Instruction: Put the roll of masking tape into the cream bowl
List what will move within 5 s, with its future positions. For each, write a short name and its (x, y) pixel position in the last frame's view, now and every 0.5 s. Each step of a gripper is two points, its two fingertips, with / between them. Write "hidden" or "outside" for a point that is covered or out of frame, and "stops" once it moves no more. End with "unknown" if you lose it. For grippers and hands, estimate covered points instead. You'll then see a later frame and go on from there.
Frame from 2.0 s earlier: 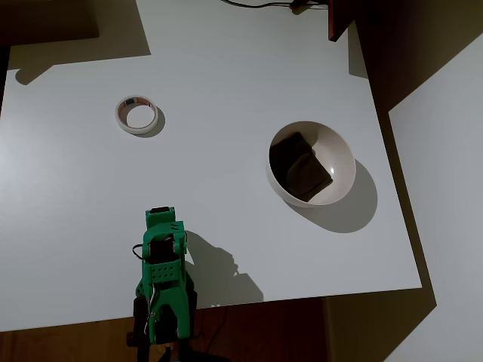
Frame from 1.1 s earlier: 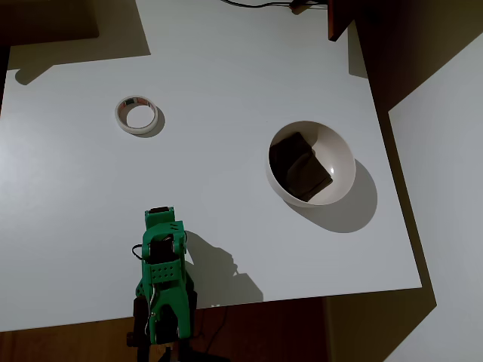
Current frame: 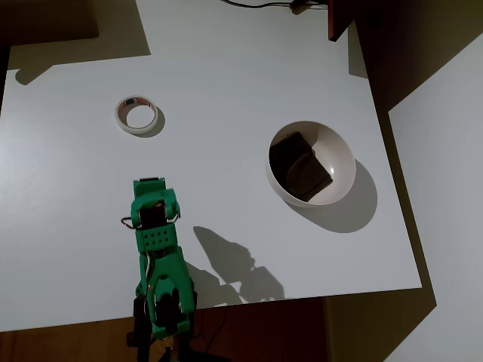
roll of masking tape: (137, 115) (137, 115) (137, 115) (137, 115) (137, 115) (137, 115) (137, 115) (137, 115) (136, 114) (135, 104) (136, 87)
gripper: (151, 189)/(151, 189) (152, 142)/(152, 142) (146, 120)/(146, 118) (122, 113)/(120, 101) (146, 109)/(146, 90) (134, 117)/(134, 95) (135, 128)/(136, 110) (135, 132)/(136, 113) (134, 134)/(135, 119) (132, 132)/(132, 129) (111, 115)/(111, 112)

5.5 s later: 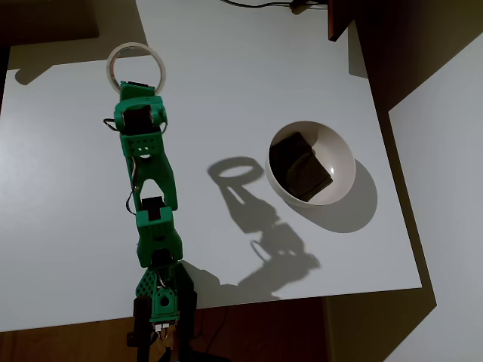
roll of masking tape: (136, 71) (202, 92) (268, 114) (311, 134) (319, 152) (318, 174) stops
gripper: (137, 99)/(137, 95) (182, 115)/(183, 111) (261, 137)/(263, 134) (297, 147)/(300, 144) (305, 172)/(307, 170) (310, 169)/(316, 165) (293, 150)/(293, 150) (235, 119)/(235, 119) (158, 123)/(158, 123) (156, 158)/(156, 158) (159, 174)/(159, 174)

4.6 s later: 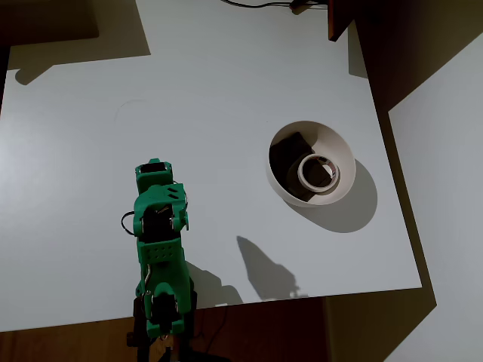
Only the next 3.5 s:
gripper: (157, 162)/(157, 162) (157, 179)/(157, 179) (159, 196)/(159, 196) (159, 208)/(159, 208) (158, 218)/(158, 218) stops

